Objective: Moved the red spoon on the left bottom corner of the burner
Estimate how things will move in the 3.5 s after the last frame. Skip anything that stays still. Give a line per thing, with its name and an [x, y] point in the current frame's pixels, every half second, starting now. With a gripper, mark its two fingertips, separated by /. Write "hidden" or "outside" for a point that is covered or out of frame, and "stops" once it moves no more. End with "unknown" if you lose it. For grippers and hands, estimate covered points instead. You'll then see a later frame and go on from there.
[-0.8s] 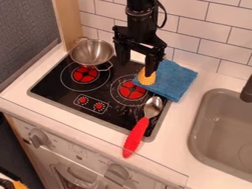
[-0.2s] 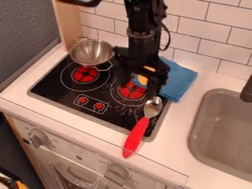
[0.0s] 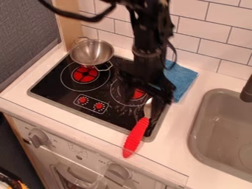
red-handled metal spoon: [142, 126] [142, 126] [144, 126] [138, 117] [96, 80] [52, 64] [45, 70] [47, 76]
black robot gripper: [126, 101]/[155, 118] [129, 118]/[155, 132] [134, 127]/[154, 138] [132, 119]/[144, 125] [92, 81]/[104, 87] [47, 64]/[59, 69] [39, 71]/[50, 76] [40, 78]/[51, 83]

